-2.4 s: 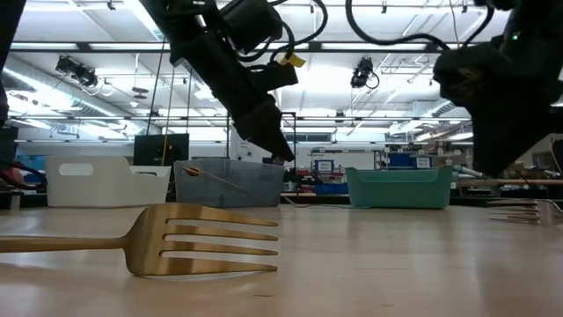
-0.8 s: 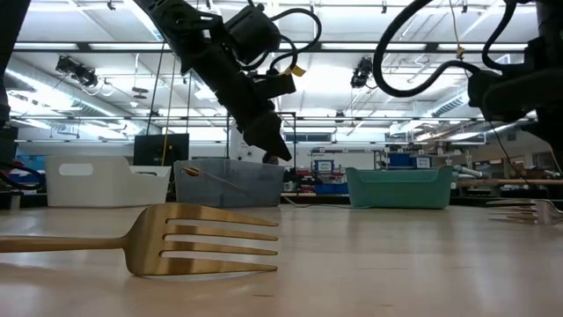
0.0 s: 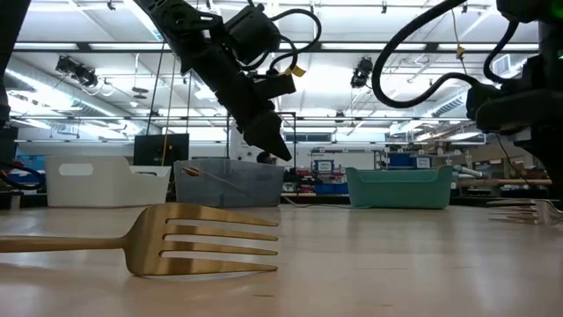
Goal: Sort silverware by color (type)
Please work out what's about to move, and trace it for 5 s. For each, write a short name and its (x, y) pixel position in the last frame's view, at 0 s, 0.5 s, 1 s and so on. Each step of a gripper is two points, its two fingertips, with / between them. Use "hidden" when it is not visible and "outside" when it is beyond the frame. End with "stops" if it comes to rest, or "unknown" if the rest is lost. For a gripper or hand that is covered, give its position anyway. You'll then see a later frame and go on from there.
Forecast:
silver fork with red handle: (544, 211) (537, 212) (503, 196) (462, 174) (433, 152) (412, 143) (400, 147) (396, 152) (398, 156) (401, 159) (403, 161)
robot's left gripper: (287, 154)/(290, 159) (283, 165)/(284, 169) (275, 173)/(273, 176) (265, 175)/(263, 177) (258, 167)/(252, 172) (268, 178)/(259, 184) (263, 132)/(255, 130) (278, 112)/(276, 113) (282, 118)/(281, 120) (288, 112)/(286, 114) (288, 113)/(287, 116)
robot's right gripper: outside outside (509, 208)/(509, 208) (451, 176)/(451, 176) (419, 151)/(419, 151) (407, 147)/(407, 147) (391, 150)/(391, 150) (389, 154)/(389, 154) (389, 157)/(389, 157) (402, 153)/(402, 153) (395, 164)/(395, 164)

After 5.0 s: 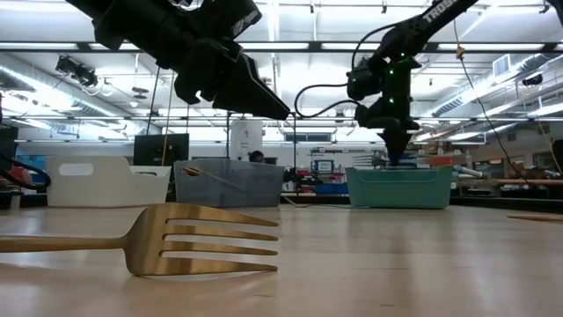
robot's left gripper: (288, 113)/(287, 116) (284, 119)/(283, 121) (282, 121)/(280, 124) (281, 122)/(280, 124) (273, 132)/(271, 136) (256, 138)/(251, 143) (257, 138)/(253, 143) (259, 136)/(255, 141) (261, 138)/(258, 143) (263, 140)/(256, 145) (268, 139)/(263, 143)
robot's right gripper: (395, 164)/(395, 164) (403, 182)/(403, 182) (395, 180)/(397, 179) (389, 166)/(393, 166) (381, 156)/(383, 157) (369, 128)/(372, 130) (366, 100)/(368, 102) (378, 110)/(380, 112) (426, 136)/(428, 138) (486, 162)/(486, 162) (531, 171)/(531, 170)

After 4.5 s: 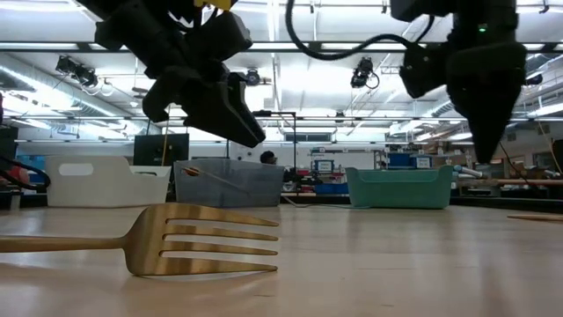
gold fork: (551, 218) (551, 218) (551, 218) (551, 218) (551, 218) (551, 218) (548, 218) (546, 218) (545, 218) (539, 215) (518, 203)
robot's left gripper: (263, 140)/(256, 145) (268, 139)/(263, 143) (271, 136)/(266, 141) (272, 135)/(268, 139) (281, 123)/(278, 127) (281, 122)/(279, 126) (282, 122)/(279, 125) (282, 122)/(279, 125) (282, 122)/(279, 125) (282, 122)/(280, 124) (291, 106)/(290, 107)
robot's right gripper: (486, 162)/(486, 162) (531, 171)/(531, 170) (549, 152)/(551, 152) outside outside outside outside outside outside outside (540, 210)/(541, 210)

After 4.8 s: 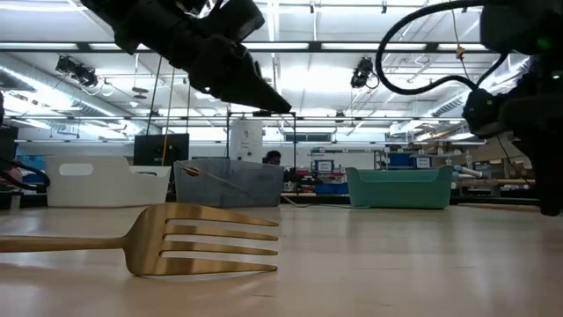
gold fork: (533, 210) (496, 194) (460, 178) (428, 163) (411, 151) (398, 132) (399, 132) (399, 130) (399, 129) (398, 129) (397, 133)
robot's left gripper: (289, 110)/(288, 111) (287, 110)/(282, 114) (292, 98)/(287, 102) (313, 91)/(308, 99) (343, 107)/(341, 121) (350, 120)/(346, 136) (359, 115)/(354, 131) (362, 116)/(355, 134) (360, 120)/(353, 137) (358, 122)/(354, 133) (355, 131)/(353, 134)
robot's right gripper: (558, 215)/(558, 215) (494, 200)/(495, 200) (428, 172)/(428, 173) (395, 156)/(396, 158) (383, 146)/(384, 148) (368, 126)/(369, 129) (368, 127)/(369, 131) (371, 130)/(373, 133) (366, 124)/(368, 127) stops

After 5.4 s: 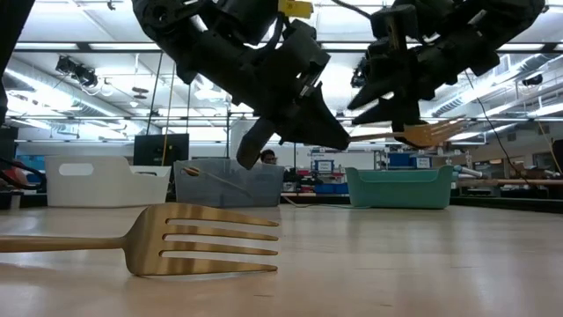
gold fork: (396, 136) (348, 147) (307, 144) (270, 142) (238, 149) (231, 156) (225, 175) (223, 182) stops
robot's left gripper: (348, 143)/(347, 145) (315, 154)/(314, 156) (280, 142)/(281, 144) (259, 138)/(260, 139) (219, 145)/(220, 146) (221, 151)/(221, 152) (219, 159)/(218, 161) (222, 157)/(220, 161) (237, 141)/(233, 150) (255, 147)/(249, 154) (210, 161)/(202, 156)
robot's right gripper: (350, 109)/(354, 121) (342, 121)/(345, 134) (338, 127)/(343, 133) (336, 125)/(341, 131) (333, 150)/(339, 155) (337, 147)/(342, 154) (343, 141)/(349, 149) (345, 140)/(351, 148) (348, 144)/(353, 151) (350, 151)/(354, 154) (342, 146)/(346, 145)

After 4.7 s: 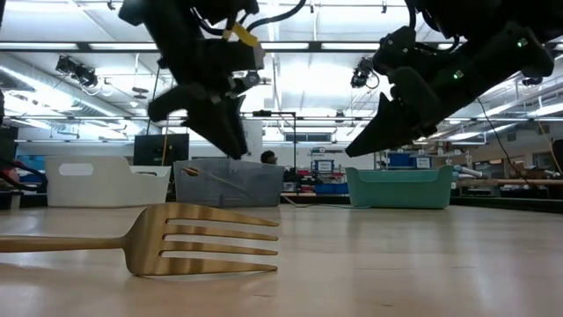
gold fork: (136, 241) (136, 241) (136, 241) (136, 241) (136, 241) (136, 241) (136, 240) (133, 233) (147, 204) (172, 179) (199, 141)
robot's left gripper: (245, 152)/(239, 158) (188, 158)/(180, 148) (130, 146)/(111, 131) (80, 184)/(47, 170) (57, 205)/(18, 207) (29, 227)/outside (15, 255)/outside outside (111, 198)/(108, 200) (155, 182)/(154, 183) (190, 144)/(190, 145)
robot's right gripper: (349, 152)/(352, 153) (338, 141)/(342, 139) (328, 126)/(333, 123) (323, 125)/(328, 121) (318, 127)/(322, 124) (319, 129)/(323, 126) (319, 129)/(323, 126) (317, 128)/(321, 126) (317, 123)/(319, 121) (328, 125)/(330, 123) (342, 130)/(343, 130)

